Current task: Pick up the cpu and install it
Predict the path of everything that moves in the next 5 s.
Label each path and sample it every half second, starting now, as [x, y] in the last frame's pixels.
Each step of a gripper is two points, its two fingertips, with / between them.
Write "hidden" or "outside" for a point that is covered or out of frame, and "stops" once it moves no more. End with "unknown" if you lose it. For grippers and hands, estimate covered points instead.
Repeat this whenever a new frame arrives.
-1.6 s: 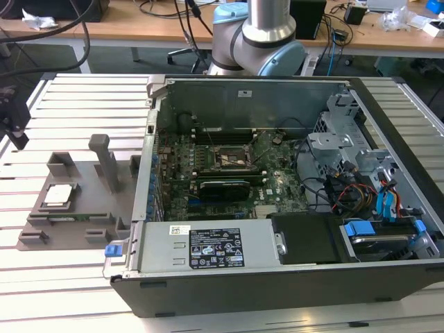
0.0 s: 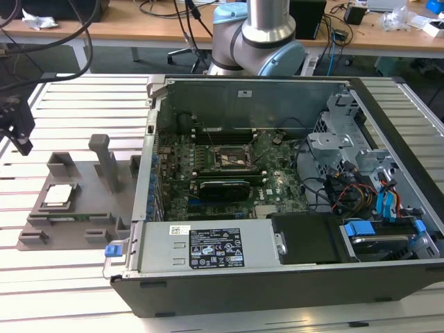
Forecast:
gripper: [38, 163]/[5, 164] [39, 164]/[6, 165] [40, 165]/[7, 166] [41, 166]/[8, 167] [41, 167]/[8, 168] [42, 168]/[9, 168] [42, 168]/[10, 169] [43, 169]/[10, 170] [44, 171]/[11, 171] [46, 174]/[15, 175] [47, 175]/[15, 176]

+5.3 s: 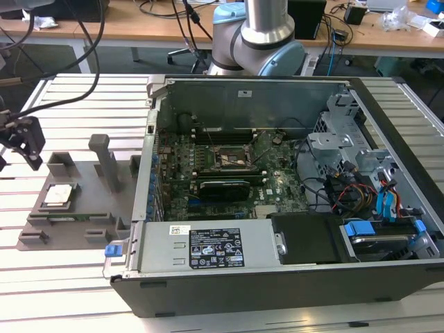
gripper: [47, 176]/[16, 177] [48, 176]/[16, 177] [48, 177]/[17, 178] [49, 178]/[18, 179] [50, 179]/[19, 180] [51, 181]/[20, 182] [51, 182]/[21, 183] [52, 182]/[21, 183] stops

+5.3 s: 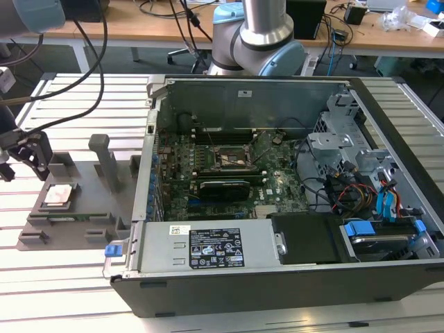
gripper: [53, 185]/[23, 186] [54, 186]/[24, 187] [55, 186]/[25, 187] [55, 187]/[25, 188] [56, 188]/[26, 189] [56, 189]/[27, 190] [57, 190]/[27, 191] [57, 190]/[28, 191] [58, 191]/[29, 192] [63, 193]/[34, 194] [70, 194]/[41, 195]

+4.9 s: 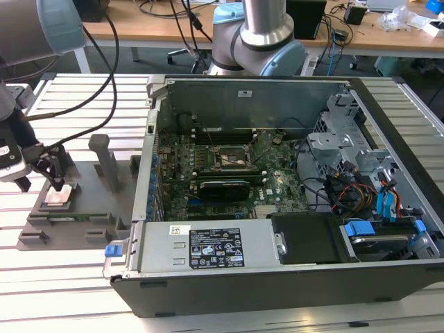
gripper: [68, 194]/[40, 195] [74, 195]/[45, 196] [78, 197]/[49, 198] [79, 198]/[51, 199] [80, 199]/[52, 200] [82, 200]/[54, 202] [82, 201]/[54, 202] stops

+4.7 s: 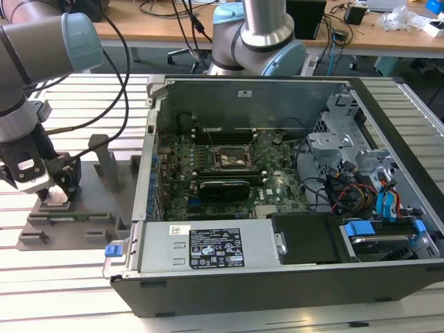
square silver CPU: [58, 194] [58, 194] [57, 193] [57, 192] [56, 192] [56, 190] [55, 189] [52, 187] [50, 184] [47, 180] [43, 174]
gripper: [78, 202]/[56, 203] [78, 202]/[56, 203] [79, 202]/[56, 203] [78, 201]/[55, 202] [77, 200]/[55, 201] [76, 199]/[54, 200] [76, 197]/[53, 198] [74, 195]/[51, 196] [73, 193]/[49, 194] [70, 189]/[46, 190] [68, 184]/[43, 186]

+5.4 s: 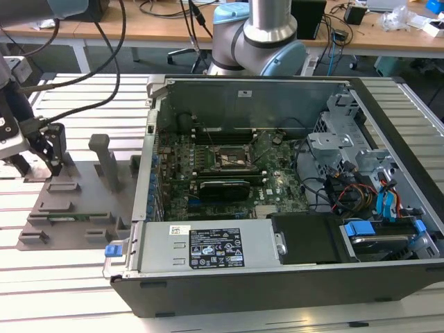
square silver CPU: [40, 169] [37, 165] [34, 161] [31, 157] [29, 154] [26, 150] [24, 146] [21, 141] [18, 137] [15, 133] [11, 126]
gripper: [65, 180]/[40, 181] [63, 176]/[37, 177] [60, 173]/[35, 174] [59, 170]/[33, 171] [57, 167]/[30, 168] [54, 163]/[28, 164] [53, 161]/[26, 162] [50, 156]/[22, 157] [48, 152]/[19, 153] [45, 149]/[17, 150] [43, 145]/[14, 146]

